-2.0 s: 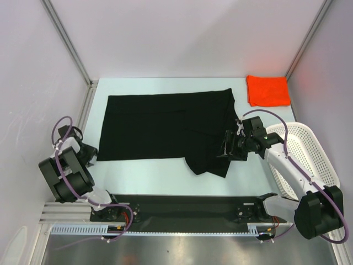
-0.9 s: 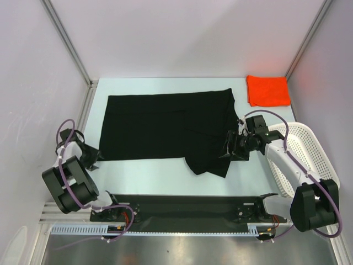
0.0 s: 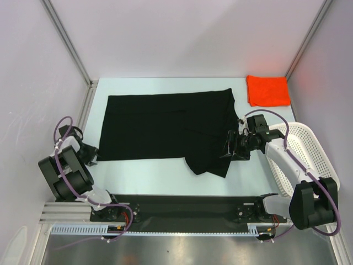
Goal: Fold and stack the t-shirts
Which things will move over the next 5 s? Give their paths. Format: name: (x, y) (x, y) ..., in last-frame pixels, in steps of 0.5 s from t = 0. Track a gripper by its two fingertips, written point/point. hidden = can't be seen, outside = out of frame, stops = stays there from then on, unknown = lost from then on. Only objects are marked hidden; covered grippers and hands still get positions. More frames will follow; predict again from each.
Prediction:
black t-shirt: (172, 129) (172, 129) (172, 129) (172, 129) (172, 128) (172, 128) (172, 128) (172, 124) (172, 119) (172, 115) (172, 114)
robot's left gripper: (95, 163)/(98, 157) (97, 159)/(97, 159) (99, 158)/(99, 158) (100, 152)/(100, 152) (104, 153)/(104, 153) (104, 154)/(104, 154) (102, 155)/(102, 155) (102, 147)/(102, 147) (99, 132)/(99, 132) (99, 120)/(99, 120) (101, 119)/(101, 119)
robot's right gripper: (221, 156)/(231, 159) (221, 155)/(231, 159) (221, 160)/(231, 164) (223, 155)/(229, 159) (226, 160)/(230, 162) (227, 163)/(228, 163) (232, 157)/(232, 157) (232, 121)/(232, 121) (231, 100)/(231, 100) (224, 86)/(224, 86) (220, 87)/(220, 87)

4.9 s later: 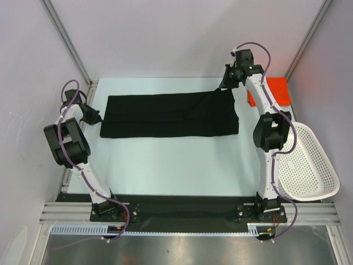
robot's left gripper: (101, 120)/(101, 120) (102, 119)/(102, 119) (102, 116)/(102, 116) (103, 116)/(103, 116) (104, 116)/(104, 116) (98, 120)/(104, 112) (103, 128)/(109, 121) (115, 132)/(118, 127) (116, 132)/(119, 129) (115, 132)/(118, 129) (127, 134)/(130, 130)
robot's right gripper: (221, 87)/(221, 87) (219, 80)/(219, 80) (220, 82)/(220, 82) (220, 84)/(220, 84) (219, 84)/(219, 84) (223, 76)/(228, 81) (234, 98)/(247, 105) (230, 123)/(241, 126) (236, 127)/(238, 128) (236, 124)/(244, 125) (203, 91)/(209, 94)

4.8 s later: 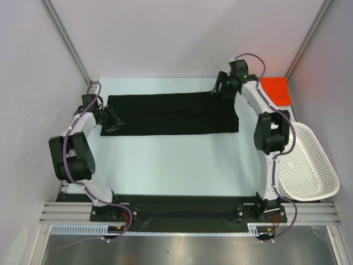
robot's left gripper: (121, 127)/(124, 124) (130, 137)/(133, 134) (131, 134)/(135, 131) stops
robot's right gripper: (212, 94)/(223, 98) (204, 103)/(209, 107) (205, 111)/(208, 114) (202, 109)/(206, 113) (203, 113)/(206, 116) (202, 111)/(204, 114) (203, 109)/(203, 110) (202, 110)/(202, 110) (198, 113)/(198, 113) (200, 114)/(200, 114) (192, 120)/(195, 126)

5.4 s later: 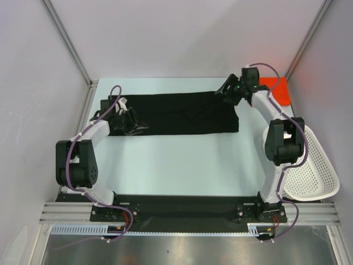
robot's left gripper: (143, 130)/(148, 127) (184, 126)/(188, 122) (192, 118)/(194, 115) (190, 121)/(193, 117) (191, 123)/(195, 119) (194, 119)/(194, 119) (194, 120)/(194, 120) (193, 119)/(193, 119) (192, 115)/(192, 114) (185, 105)/(185, 104) (187, 106)/(187, 106)
robot's right gripper: (215, 94)/(223, 101) (216, 101)/(224, 107) (216, 103)/(223, 109) (219, 103)/(226, 110) (218, 102)/(225, 109) (218, 103)/(222, 107) (218, 103)/(222, 107) (218, 102)/(221, 105) (218, 103)/(218, 103) (215, 96)/(215, 96) (213, 94)/(213, 94)

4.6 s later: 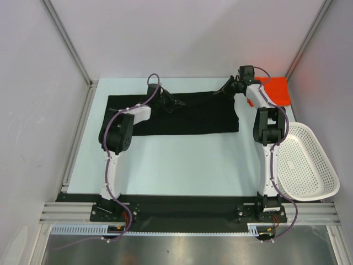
robot's left gripper: (185, 104)/(185, 104) (187, 106)/(187, 105) (187, 113)/(187, 112) (187, 119)/(187, 118) (186, 123)/(187, 121) (180, 121)/(184, 116) (183, 115)/(186, 111) (184, 114)/(187, 109) (185, 116)/(187, 113) (186, 116)/(186, 116) (181, 115)/(185, 111)
robot's right gripper: (215, 95)/(215, 95) (214, 95)/(214, 95) (220, 98)/(220, 98) (222, 111)/(222, 111) (223, 116)/(223, 116) (223, 110)/(229, 114) (219, 104)/(224, 107) (218, 104)/(222, 107) (218, 107)/(221, 110) (219, 108)/(219, 108) (221, 103)/(227, 106)

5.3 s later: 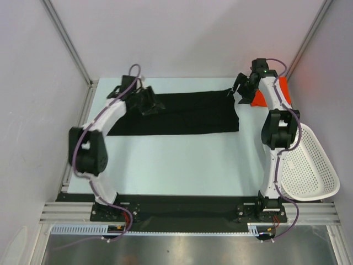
black t-shirt: (171, 113) (171, 113) (171, 113) (171, 113) (171, 114) (172, 115) (173, 115) (180, 120) (185, 130) (191, 137) (192, 138)
robot's left gripper: (158, 111)/(164, 108) (120, 151)/(126, 143) (106, 145)/(109, 136) (102, 136)/(104, 131) (106, 138)/(106, 138) (115, 143)/(115, 143) (125, 150)/(125, 150) (156, 170)/(156, 170) (175, 196)/(175, 196) (206, 197)/(207, 197) (196, 196)/(207, 196)
robot's right gripper: (228, 96)/(238, 103) (224, 120)/(232, 131) (226, 125)/(233, 136) (227, 126)/(233, 136) (229, 125)/(234, 133) (231, 125)/(233, 129) (231, 112)/(231, 113) (230, 98)/(231, 98) (223, 91)/(224, 91) (219, 84)/(219, 84) (227, 78)/(234, 85)

